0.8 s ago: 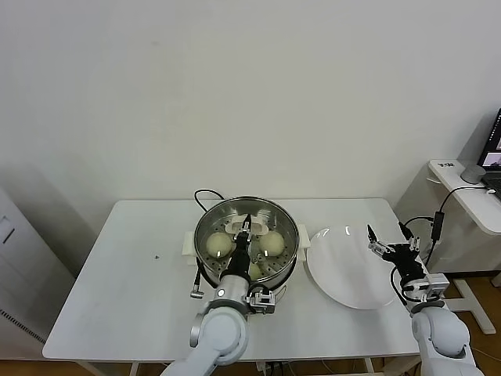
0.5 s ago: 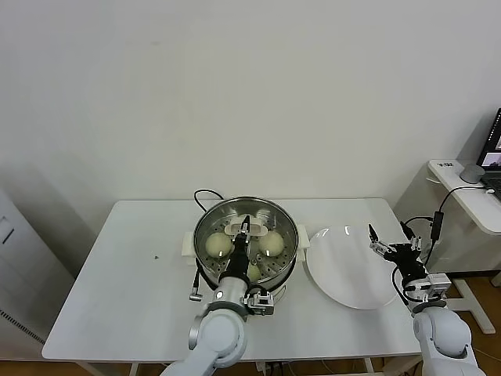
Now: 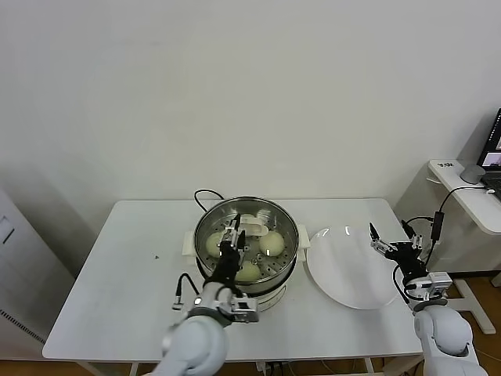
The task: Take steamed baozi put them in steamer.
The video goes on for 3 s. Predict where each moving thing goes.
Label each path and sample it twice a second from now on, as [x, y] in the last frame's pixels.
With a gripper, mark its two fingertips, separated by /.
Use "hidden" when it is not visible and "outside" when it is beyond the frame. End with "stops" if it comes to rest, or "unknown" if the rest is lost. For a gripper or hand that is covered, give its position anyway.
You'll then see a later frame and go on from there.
robot's left gripper: [239, 217]/[242, 228] [213, 191]/[238, 217] [130, 191]/[163, 200] [112, 223]/[142, 225] [114, 236]/[142, 236] stops
robot's right gripper: [405, 223]/[375, 224] [405, 224]/[375, 225] [400, 228]/[371, 228] [396, 232]/[367, 231] [391, 234]/[362, 235] [389, 238]/[360, 238] [392, 239]/[363, 239]

